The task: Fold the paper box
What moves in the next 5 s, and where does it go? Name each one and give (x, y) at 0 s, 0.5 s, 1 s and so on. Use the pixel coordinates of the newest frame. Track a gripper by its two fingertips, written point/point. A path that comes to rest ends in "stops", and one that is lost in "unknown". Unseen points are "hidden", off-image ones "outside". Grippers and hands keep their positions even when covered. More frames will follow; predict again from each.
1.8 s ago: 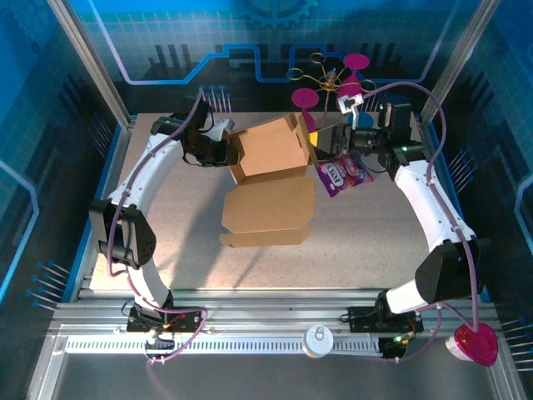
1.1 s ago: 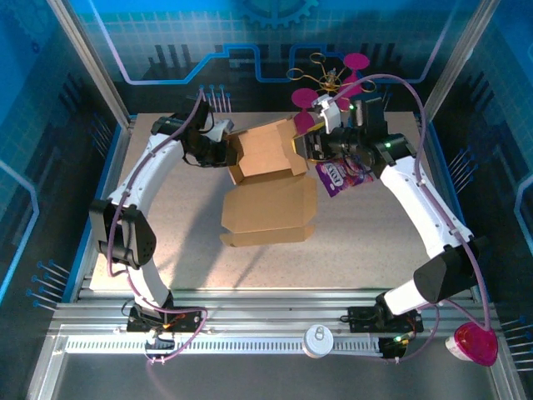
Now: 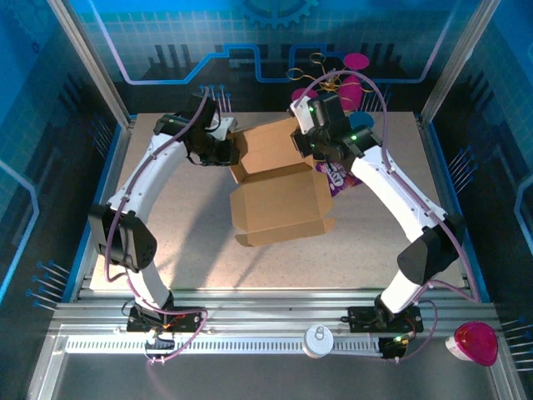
robot's right gripper: (297, 137)/(301, 135) (288, 137)/(304, 129) (301, 139)/(318, 135) (325, 135)/(331, 136) (311, 139)/(318, 137) (302, 139)/(311, 135) (297, 139)/(306, 134) (303, 136)/(305, 135) (298, 139)/(306, 135) (303, 135)/(304, 134) (303, 137)/(307, 135)

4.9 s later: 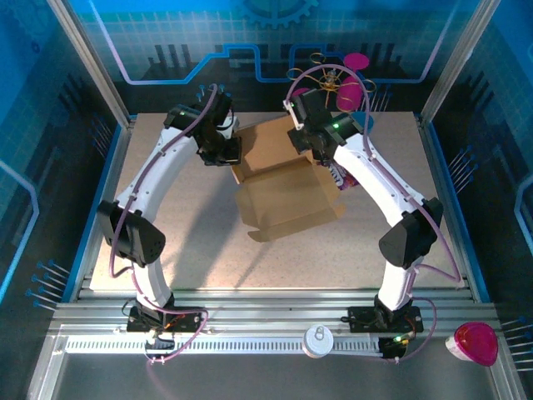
brown cardboard box: (281, 178) (281, 179) (281, 180) (279, 181) (276, 182) (275, 184) (279, 189) (281, 191) (277, 190) stops
robot's left gripper: (235, 163)/(236, 163) (235, 164)/(236, 164) (235, 164)/(236, 164) (236, 161)/(237, 161) (231, 158)/(232, 158) (229, 162)/(232, 162) (226, 170)/(237, 169) (229, 170)/(240, 169) (233, 168)/(234, 168) (231, 167)/(232, 167) (231, 164)/(232, 164)
robot's right gripper: (304, 134)/(305, 134) (303, 138)/(309, 135) (304, 140)/(306, 138) (306, 135)/(307, 135) (303, 137)/(305, 136) (302, 142)/(303, 141) (301, 147)/(303, 147) (303, 149)/(305, 148) (303, 149)/(304, 149) (302, 149)/(303, 149) (303, 145)/(304, 144)

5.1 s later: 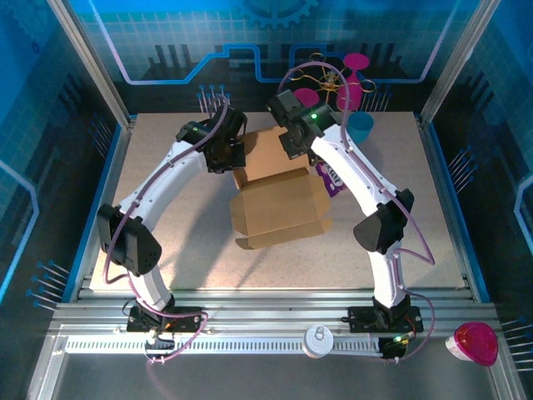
brown cardboard box: (277, 188) (265, 185) (247, 175) (242, 164) (238, 160) (249, 182) (270, 188) (259, 202) stops
robot's left gripper: (231, 164)/(232, 164) (221, 169)/(221, 169) (199, 169)/(199, 169) (193, 169)/(194, 169) (193, 173)/(194, 173) (200, 203)/(212, 188) (189, 198)/(204, 184) (204, 170)/(217, 167) (217, 164)/(232, 172) (221, 160)/(235, 173) (232, 169)/(234, 171)
robot's right gripper: (302, 145)/(304, 144) (285, 152)/(305, 145) (302, 178)/(324, 180) (276, 192)/(289, 201) (275, 184)/(275, 184) (286, 190)/(286, 190) (306, 181)/(306, 180) (286, 179)/(286, 179) (279, 173)/(279, 173) stops

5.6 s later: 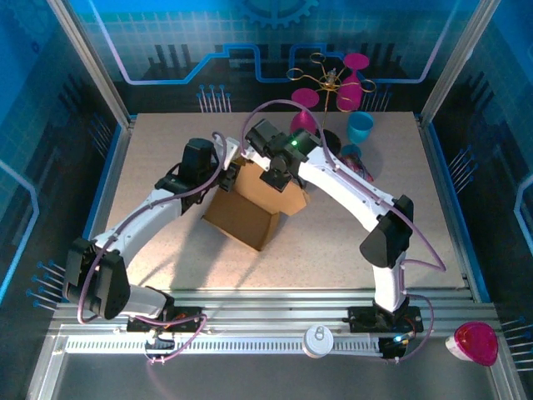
brown cardboard box: (255, 202) (264, 196) (265, 195) (266, 196) (266, 195) (265, 195) (261, 193) (257, 193) (254, 191) (254, 195) (257, 201)
robot's left gripper: (237, 166)/(238, 166) (233, 173)/(234, 173) (231, 176)/(231, 176) (233, 177)/(233, 177) (234, 177)/(234, 177) (235, 176)/(235, 176) (232, 171)/(233, 171) (232, 168)/(232, 168) (231, 166)/(231, 166) (230, 170)/(233, 171) (224, 181)/(241, 184)
robot's right gripper: (278, 175)/(278, 175) (304, 146)/(320, 146) (320, 152)/(329, 162) (312, 162)/(317, 175) (306, 166)/(308, 180) (300, 169)/(300, 184) (295, 169)/(294, 184) (291, 176)/(290, 189) (289, 178)/(288, 187) (288, 182)/(288, 184) (287, 180)/(287, 180)

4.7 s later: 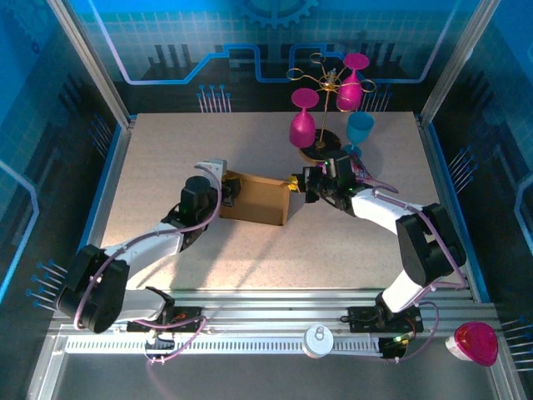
brown cardboard box: (255, 198) (262, 206) (270, 211) (273, 205) (274, 200) (273, 198) stops
robot's left gripper: (228, 175)/(238, 178) (227, 189)/(241, 190) (236, 211)/(245, 210) (237, 204)/(240, 204) (238, 199)/(239, 199) (235, 189)/(235, 189) (233, 185)/(234, 185) (234, 183)/(236, 184) (225, 181)/(237, 181) (215, 176)/(216, 162) (230, 185)/(231, 169)
robot's right gripper: (288, 181)/(288, 182) (287, 179)/(287, 180) (289, 178)/(289, 178) (292, 178)/(292, 178) (310, 173)/(310, 181) (323, 173)/(323, 187) (296, 145)/(298, 163) (282, 156)/(283, 161) (282, 159)/(282, 159) stops

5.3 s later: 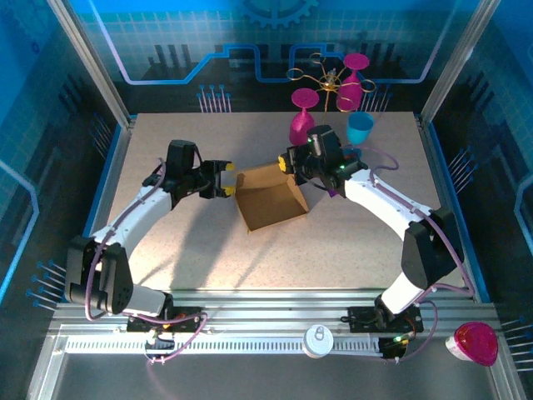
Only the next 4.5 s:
brown cardboard box: (270, 197) (268, 193) (267, 189) (264, 188) (263, 190) (264, 193) (262, 201) (260, 205) stops
robot's left gripper: (234, 186)/(234, 170) (240, 183)/(240, 170) (240, 177)/(240, 175) (234, 176)/(234, 175) (232, 176)/(232, 176) (233, 177)/(233, 176) (232, 180)/(233, 177) (226, 203)/(230, 194) (223, 211)/(228, 204) (222, 219)/(228, 212)
robot's right gripper: (280, 162)/(280, 162) (280, 162)/(280, 162) (280, 163)/(280, 163) (284, 147)/(288, 162) (312, 148)/(319, 161) (291, 162)/(297, 175) (288, 174)/(292, 180) (289, 185)/(293, 190) (292, 193)/(296, 196) (291, 198)/(299, 203)

